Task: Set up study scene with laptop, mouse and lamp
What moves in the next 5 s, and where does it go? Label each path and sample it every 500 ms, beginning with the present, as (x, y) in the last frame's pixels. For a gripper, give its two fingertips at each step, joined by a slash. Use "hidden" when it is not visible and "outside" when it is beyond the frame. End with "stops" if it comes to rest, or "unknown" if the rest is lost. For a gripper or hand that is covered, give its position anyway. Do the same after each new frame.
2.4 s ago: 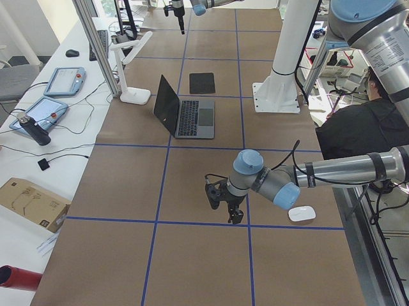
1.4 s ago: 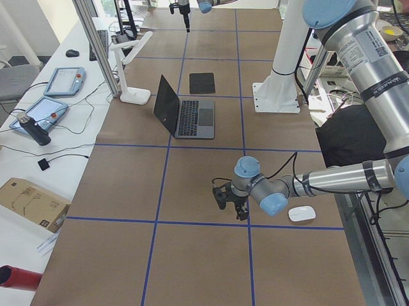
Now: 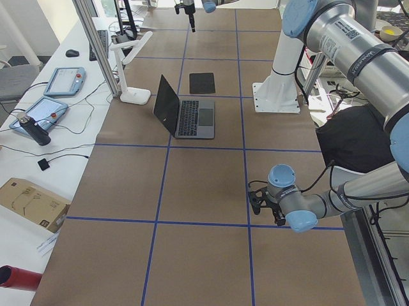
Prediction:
robot's left gripper: (276, 222)/(269, 202) (284, 219)/(278, 200) (291, 216)/(287, 198) (298, 214)/(293, 196) (300, 219)/(296, 201) (301, 222)/(297, 204) (302, 223)/(299, 205) (303, 223)/(299, 206) (304, 221)/(300, 205) (305, 219)/(301, 207) (304, 210)/(301, 198)

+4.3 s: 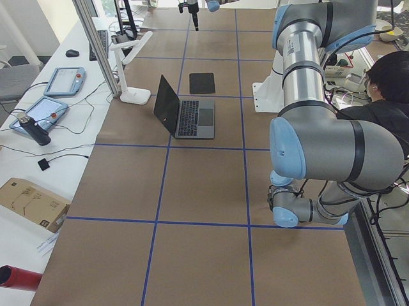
white computer mouse: hidden hidden hidden hidden hidden hidden (236, 89) (221, 82) (210, 79) (207, 79) (204, 80)
robot's left gripper: (304, 219)/(301, 208) (305, 214)/(301, 203) (302, 190)/(298, 178) (296, 160)/(290, 149) (281, 138)/(275, 128) (260, 112)/(255, 104) (241, 91)/(236, 85) (224, 85)/(221, 79) (210, 83)/(208, 77) (205, 84)/(205, 79) (204, 85)/(204, 79)

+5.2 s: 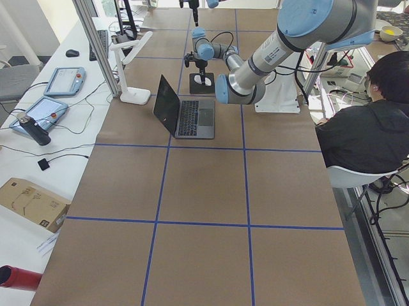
robot's left gripper: (204, 85)/(204, 80) (203, 86)/(202, 81) (203, 85)/(202, 77) (201, 83)/(200, 74) (204, 103)/(204, 92) (184, 141)/(187, 129) (155, 195)/(161, 177) (150, 220)/(156, 198) (165, 231)/(169, 208) (167, 229)/(171, 206) (167, 226)/(171, 204)
robot's right gripper: (197, 27)/(197, 21) (197, 26)/(197, 21) (197, 26)/(197, 21) (196, 23)/(196, 18) (194, 18)/(195, 14) (195, 16)/(196, 11) (196, 15)/(198, 11) (198, 12)/(200, 8) (201, 10)/(204, 7) (202, 10)/(206, 6) (203, 7)/(206, 3)

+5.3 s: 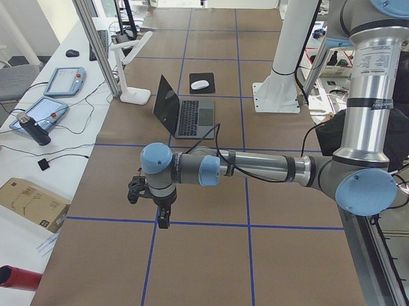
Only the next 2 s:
robot's left gripper: (167, 225)/(171, 202) (167, 225)/(171, 202) (167, 225)/(171, 202) (166, 222)/(170, 199) (171, 216)/(175, 193)

